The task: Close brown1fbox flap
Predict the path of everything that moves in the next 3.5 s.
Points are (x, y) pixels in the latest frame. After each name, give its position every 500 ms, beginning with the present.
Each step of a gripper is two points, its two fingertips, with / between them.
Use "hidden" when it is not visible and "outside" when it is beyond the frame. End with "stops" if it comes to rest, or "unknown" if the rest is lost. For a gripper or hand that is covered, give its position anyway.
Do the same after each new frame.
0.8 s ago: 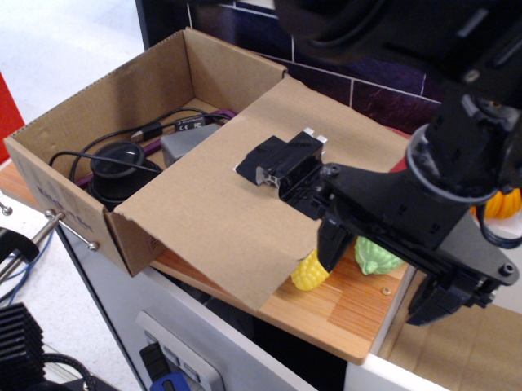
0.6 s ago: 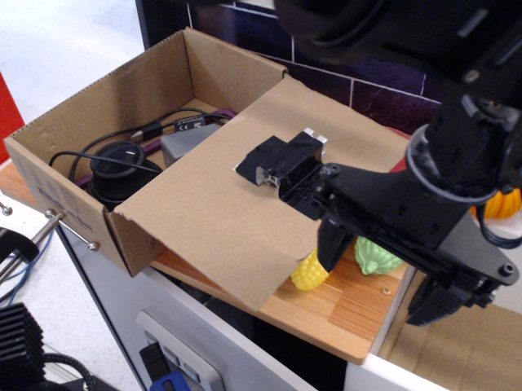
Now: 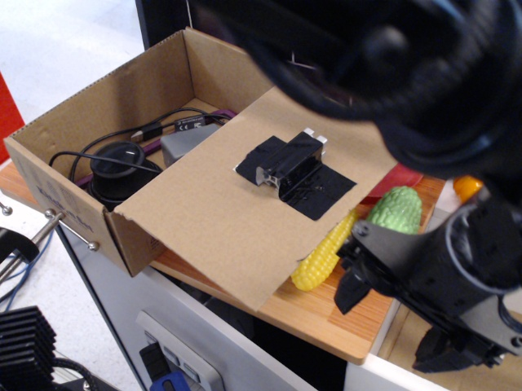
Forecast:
brown cardboard box flap: (261, 186) (261, 186) (250, 170) (222, 132) (194, 94) (163, 75) (151, 86) (148, 96)
black robot gripper: (342, 313)/(418, 369) (305, 312)/(368, 372) (258, 278)/(308, 344) (198, 192)/(234, 270) (137, 106)/(161, 196) (50, 69)/(61, 141) (33, 77)/(39, 133) (39, 101)/(46, 147)

